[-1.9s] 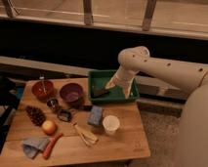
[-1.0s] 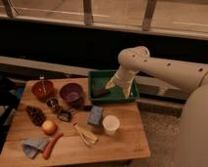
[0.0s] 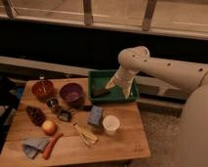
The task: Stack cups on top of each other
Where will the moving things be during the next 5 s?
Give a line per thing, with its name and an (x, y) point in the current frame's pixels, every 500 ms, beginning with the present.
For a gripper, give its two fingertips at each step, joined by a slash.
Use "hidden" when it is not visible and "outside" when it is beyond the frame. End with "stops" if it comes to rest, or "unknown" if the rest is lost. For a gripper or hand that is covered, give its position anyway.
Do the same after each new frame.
purple bowl: (72, 94) (72, 94) (72, 94) (72, 94) (72, 94) (72, 94) (72, 94) (72, 94) (73, 93) (74, 92) (75, 91)
robot's right gripper: (110, 87)/(129, 96) (108, 85)/(127, 93) (89, 77)/(108, 83) (79, 75)/(99, 81) (73, 79)/(93, 83) (55, 89)/(76, 91) (48, 96)/(69, 97) (48, 97)/(68, 98) (50, 98)/(70, 101) (52, 99)/(71, 103) (51, 99)/(70, 103)

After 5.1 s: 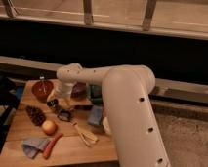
small metal cup: (53, 105) (53, 105) (53, 105) (53, 106) (52, 101) (61, 93) (77, 94) (80, 94) (91, 94) (110, 100) (116, 107)
robot's right gripper: (51, 99)/(70, 103) (51, 100)/(71, 104) (52, 100)/(71, 104) (57, 103)/(65, 105) (57, 99)/(62, 101) (67, 92)/(72, 93) (86, 93)/(92, 95) (87, 93)/(92, 95) (96, 94)/(102, 96) (116, 101)/(121, 104) (122, 109)/(127, 113)

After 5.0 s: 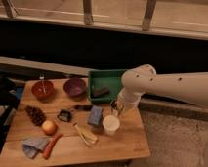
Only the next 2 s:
small metal cup: (116, 107) (113, 112) (111, 116) (112, 125) (116, 127)
white paper cup: (111, 125) (111, 125) (111, 125) (112, 125) (116, 127)
robot's right gripper: (122, 109)/(127, 113) (120, 115)/(125, 119) (114, 115)/(126, 124) (111, 116)/(127, 128) (110, 114)/(126, 126)

